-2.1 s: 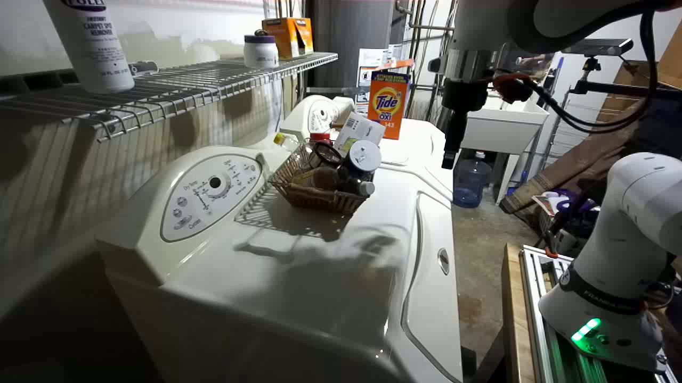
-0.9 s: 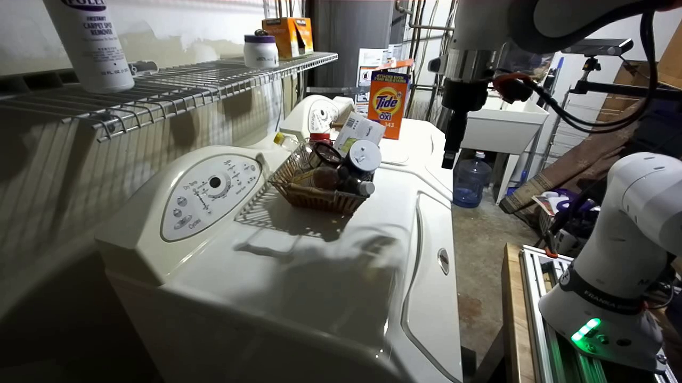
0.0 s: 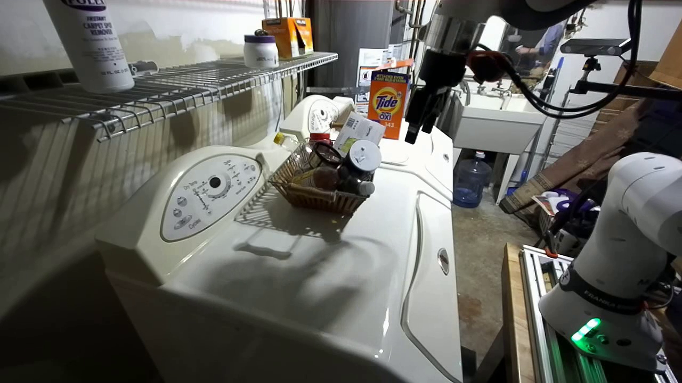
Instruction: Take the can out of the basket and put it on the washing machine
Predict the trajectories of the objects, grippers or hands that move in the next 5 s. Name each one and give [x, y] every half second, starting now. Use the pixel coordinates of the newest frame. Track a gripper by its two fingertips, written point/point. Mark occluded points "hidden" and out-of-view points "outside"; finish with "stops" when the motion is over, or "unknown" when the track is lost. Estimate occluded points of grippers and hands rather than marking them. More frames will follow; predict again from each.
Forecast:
dark salt can with white lid: [358, 165] [358, 165] [358, 165] [358, 165] [358, 165] [358, 165] [358, 165] [359, 166] [360, 165] [367, 154] [390, 127]
gripper: [426, 132]/[411, 142] [401, 133]/[374, 139] [387, 134]/[357, 141] [376, 135]/[346, 144] [371, 137]/[341, 146] [373, 139]/[344, 150] [376, 145]/[348, 157] [378, 150]/[350, 163] [377, 151]/[351, 164] [385, 134]/[359, 147] [411, 103]/[385, 116]

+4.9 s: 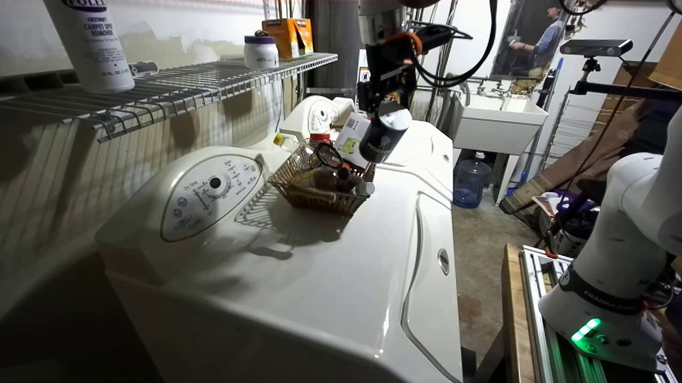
dark salt can with white lid: [385, 133] [405, 111] [410, 112] [414, 114] [402, 126] [347, 164] [301, 193] [262, 216] [249, 231] [249, 237] [245, 245]
gripper: [404, 112]/[377, 124] [423, 83]/[402, 94] [431, 71]/[423, 85] [426, 74]/[420, 89] [408, 83]/[407, 101] [343, 124]/[353, 155] [288, 152]/[310, 183] [239, 181]/[273, 205] [226, 203]/[267, 217] [222, 210]/[264, 221] [220, 209]/[264, 221]

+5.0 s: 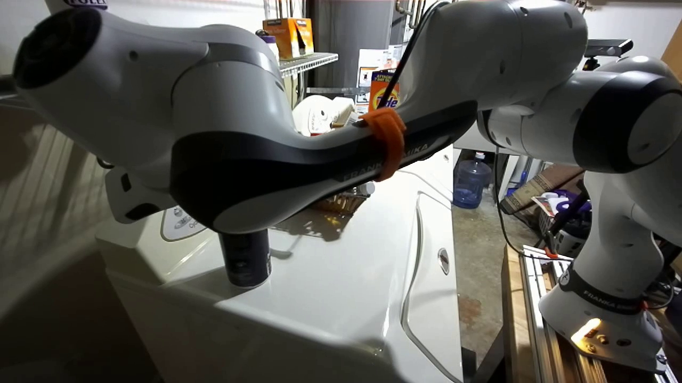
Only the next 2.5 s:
gripper: [220, 209]/[264, 221] [267, 174]/[312, 184] [305, 113]/[345, 116] [311, 89]/[337, 92] [292, 80]/[300, 92] [320, 81]/[315, 98]

